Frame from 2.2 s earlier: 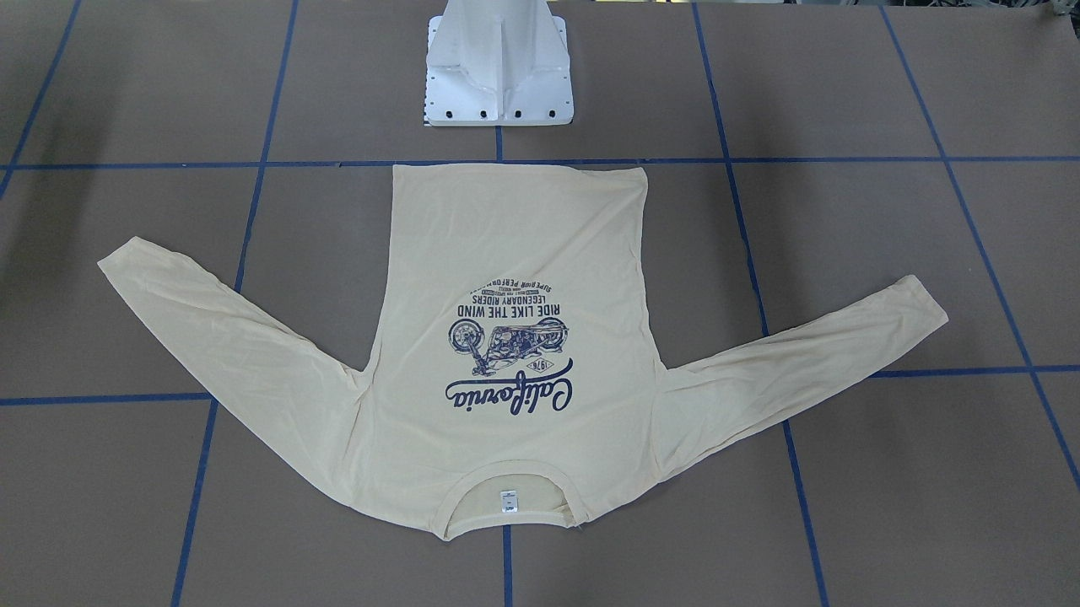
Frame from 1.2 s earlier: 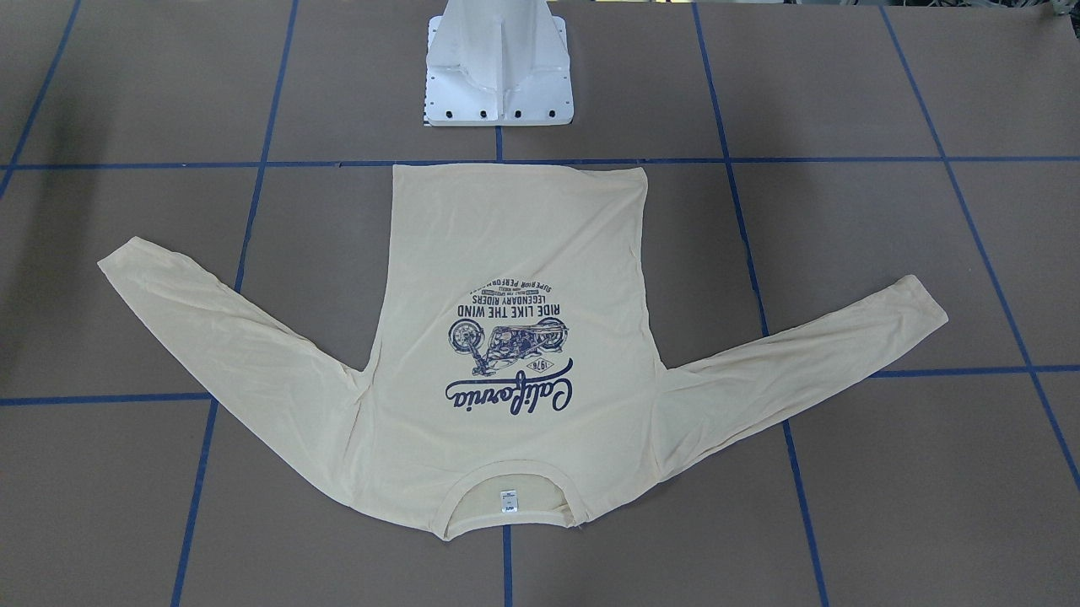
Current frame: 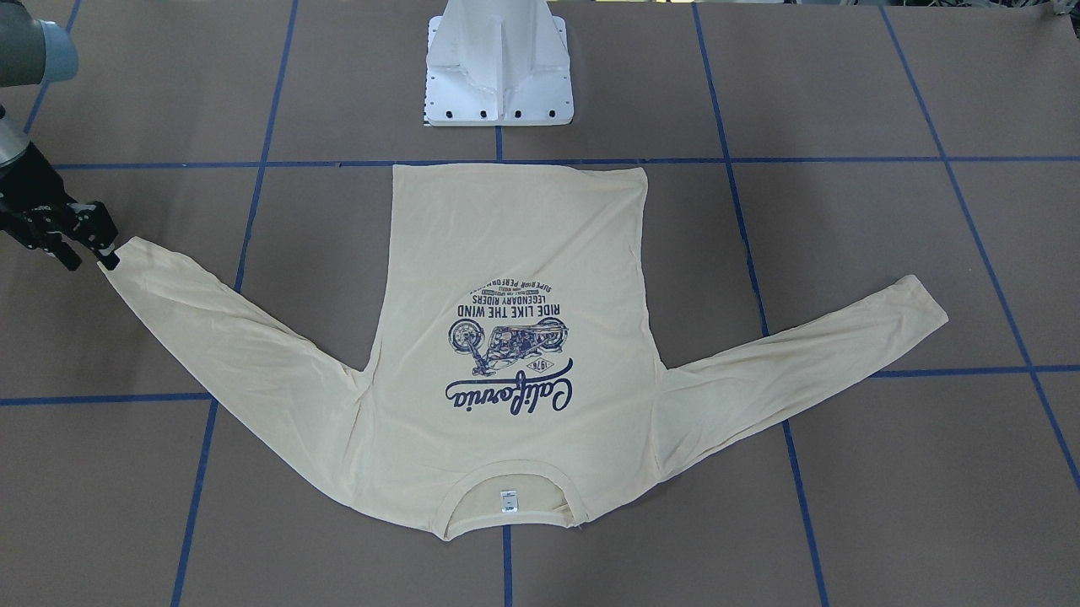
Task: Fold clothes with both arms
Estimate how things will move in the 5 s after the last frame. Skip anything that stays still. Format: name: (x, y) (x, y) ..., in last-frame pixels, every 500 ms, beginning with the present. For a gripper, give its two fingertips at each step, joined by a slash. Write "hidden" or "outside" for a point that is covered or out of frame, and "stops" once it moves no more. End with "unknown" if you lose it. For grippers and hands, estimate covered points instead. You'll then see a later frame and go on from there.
cream long-sleeve printed shirt: (508, 363) (508, 363) (508, 363) (508, 363) (509, 363) (509, 363) (511, 363) (520, 365) (529, 367) (538, 366) (548, 363)
robot's right gripper: (116, 266)/(78, 267) (115, 275)/(87, 276) (117, 274)/(93, 274) (118, 271)/(96, 271) (106, 268)/(105, 268) (120, 260)/(120, 260) (136, 262)/(136, 262) (238, 302)/(238, 302) (400, 345)/(400, 345) (610, 361)/(610, 361) (733, 352)/(731, 352)

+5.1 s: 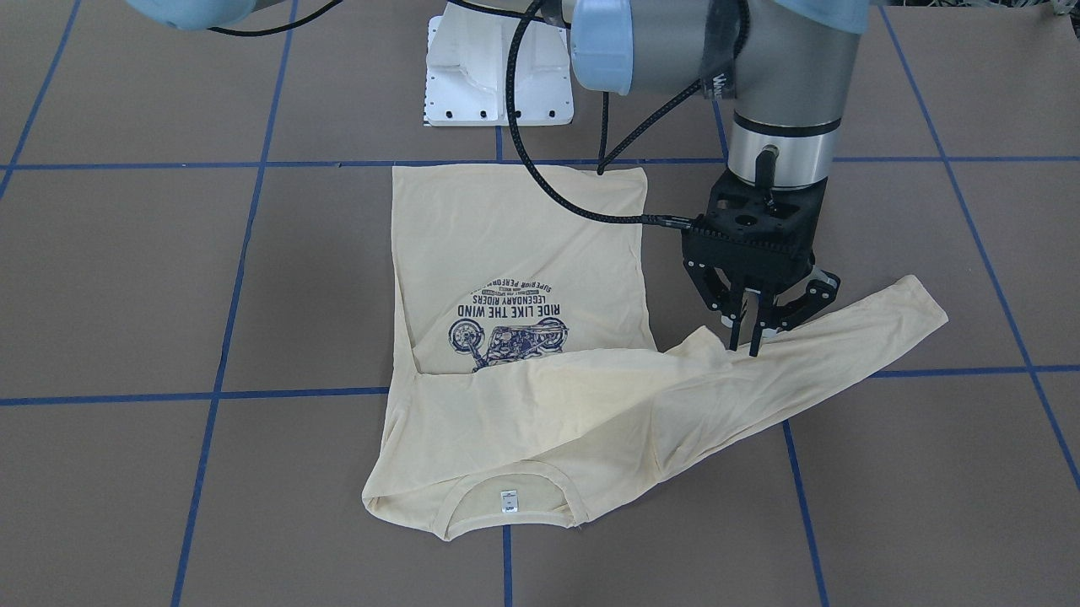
robot's left gripper: outside outside outside outside/(1078, 186) (1064, 235)/(988, 205) (1010, 257)/(945, 231) (973, 281)/(913, 257) (952, 295)/(903, 274) (943, 309)/(899, 290) (942, 303)/(898, 283) (936, 300)/(897, 281)
robot's right gripper: (748, 351)/(738, 348) (792, 351)/(716, 330) (695, 341)/(606, 309) (481, 331)/(400, 309) (240, 294)/(157, 291) (78, 266)/outside (46, 253)/outside stops

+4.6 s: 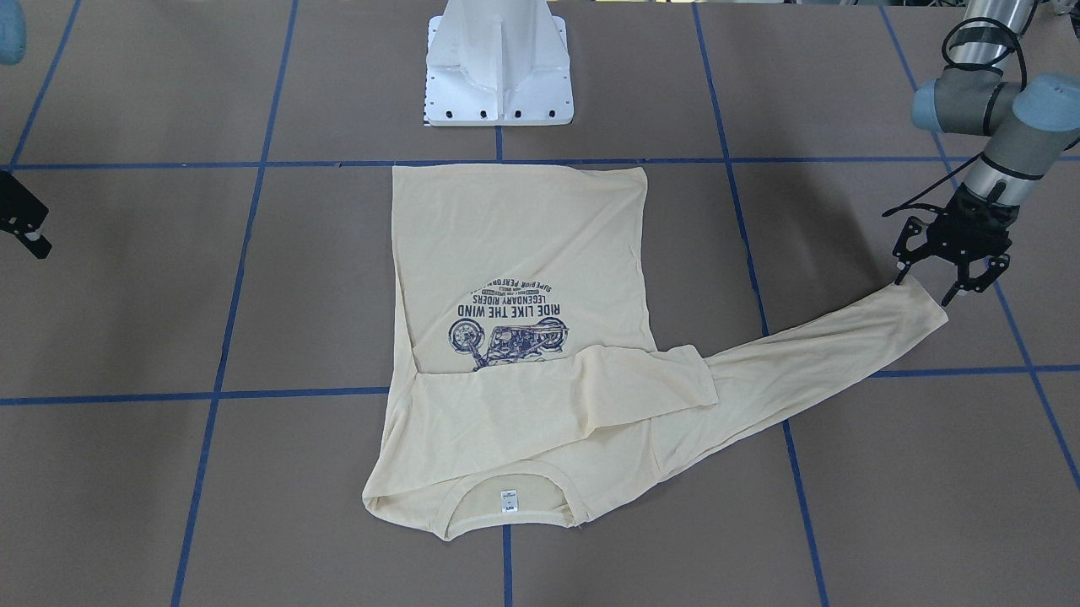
cream long-sleeve printed shirt: (550, 363) (550, 363) (549, 363) (546, 363) (544, 364) (534, 364) (526, 363) stops
robot's left gripper: (942, 302)/(899, 282) (935, 300)/(896, 281) (918, 295)/(905, 289) (896, 287)/(895, 286) (833, 329)/(832, 328) (711, 347)/(711, 346) (521, 333)/(520, 332) (419, 337)/(405, 334) (427, 330)/(362, 311) (526, 302)/(464, 278) (647, 243)/(589, 220)
robot's right gripper: (45, 255)/outside (46, 255)/outside (47, 256)/outside (48, 258)/outside (48, 260)/outside (49, 263)/outside (50, 264)/outside (49, 264)/outside (56, 267)/outside (142, 255)/(74, 256) (279, 204)/(220, 202)

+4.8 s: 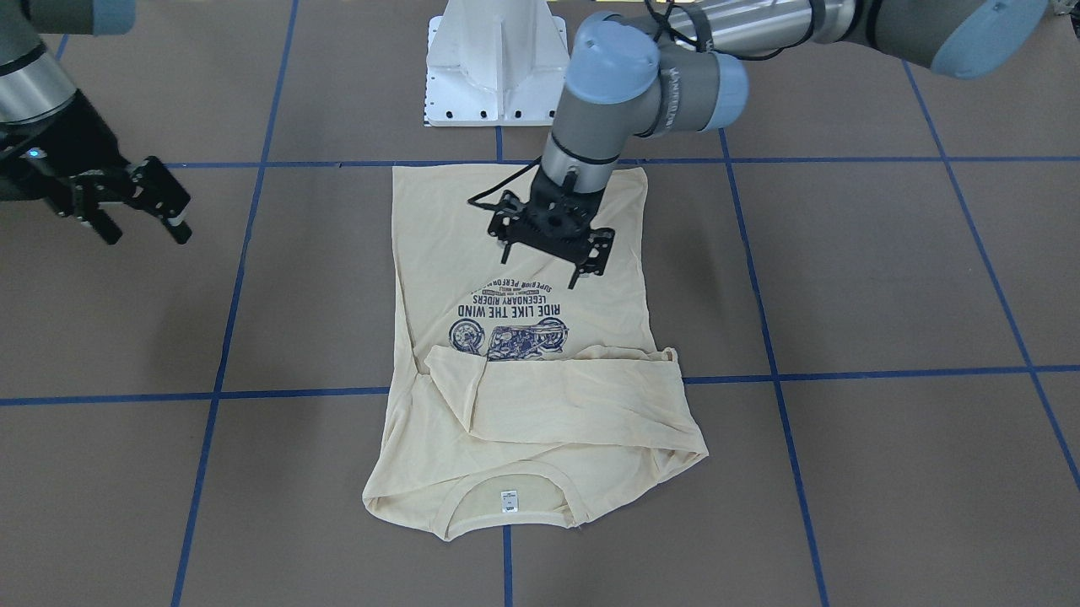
robot's left gripper: (612, 261)/(553, 238) (699, 217)/(646, 197) (678, 186)/(634, 173) (658, 176)/(630, 169) (649, 172)/(627, 167) (651, 173)/(632, 169) (649, 173)/(634, 170) (643, 171)/(641, 171) stops
robot's right gripper: (239, 220)/(178, 219) (340, 169)/(284, 165) (360, 158)/(304, 154) (359, 160)/(303, 155) (359, 160)/(303, 155) (359, 160)/(303, 155) (359, 160)/(304, 155) (359, 163)/(304, 158) (388, 172)/(336, 166) (410, 169)/(372, 163) (399, 167)/(387, 165)

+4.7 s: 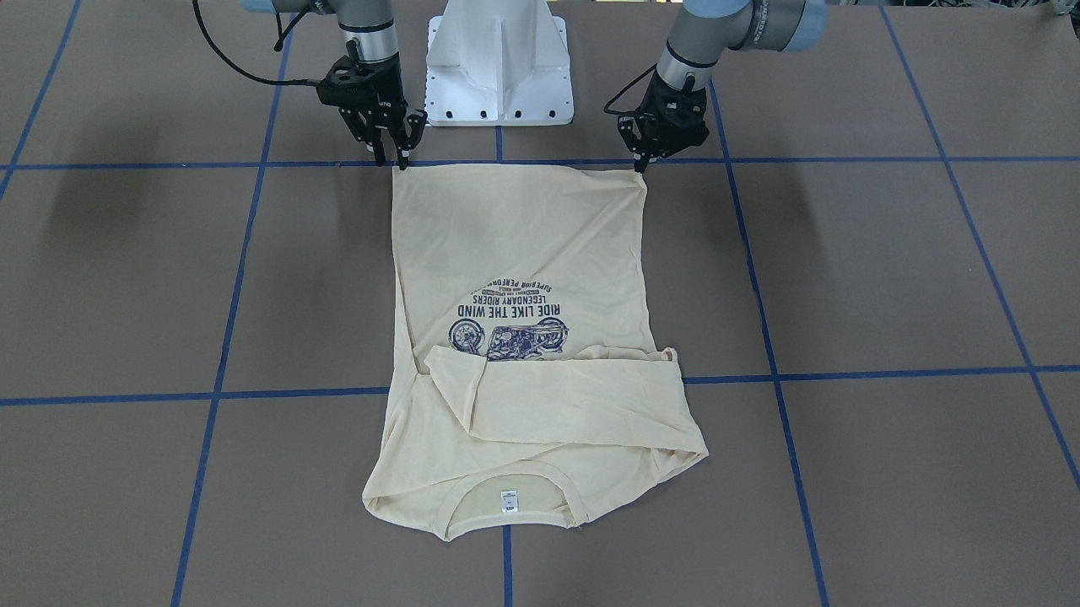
cream long-sleeve printed shirt: (523, 361) (523, 361) (523, 361) (523, 361) (523, 361) (523, 360) (522, 356) (520, 318) (516, 262) (518, 247) (526, 289)
robot's left gripper: (639, 169)/(639, 169) (641, 170)/(640, 169) (641, 169)/(641, 169) (641, 169)/(641, 169) (641, 168)/(640, 168) (641, 167)/(640, 167) (639, 161)/(639, 161) (631, 73)/(630, 73) (629, 10)/(629, 9) (630, 113)/(630, 113) (667, 194)/(666, 194)
robot's right gripper: (404, 169)/(382, 165) (399, 166)/(388, 165) (398, 170)/(386, 168) (399, 172)/(386, 170) (401, 173)/(389, 170) (400, 174)/(389, 172) (402, 172)/(402, 172) (360, 118)/(359, 118) (342, 36)/(342, 36) (379, 140)/(378, 140) (355, 225)/(355, 225)

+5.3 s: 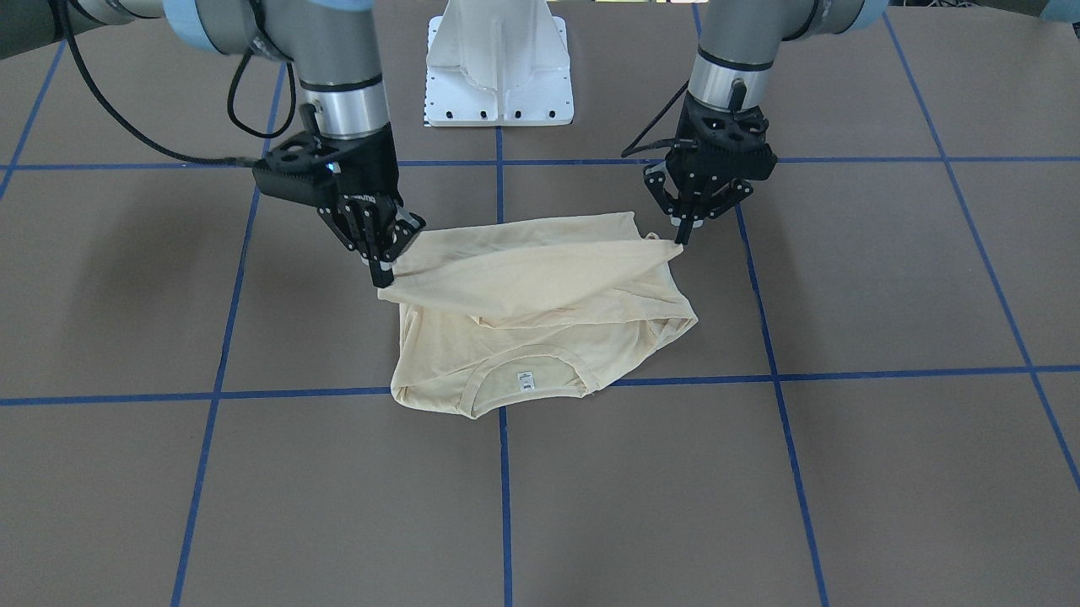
cream long-sleeve printed shirt: (530, 310) (530, 311) (530, 312) (530, 312) (530, 312) (530, 312) (530, 312) (530, 312) (531, 313) (553, 331) (604, 372)
robot's left gripper: (681, 239)/(681, 239) (689, 314)/(688, 314) (690, 342)/(689, 342) (705, 307)/(654, 292) (686, 236)/(631, 221) (653, 223)/(621, 215) (645, 220)/(621, 213) (637, 215)/(619, 210) (629, 213)/(629, 213) (683, 260)/(683, 260) (793, 453)/(793, 453)
robot's right gripper: (384, 284)/(383, 284) (411, 372)/(411, 372) (397, 397)/(389, 394) (392, 405)/(343, 388) (379, 394)/(317, 375) stops

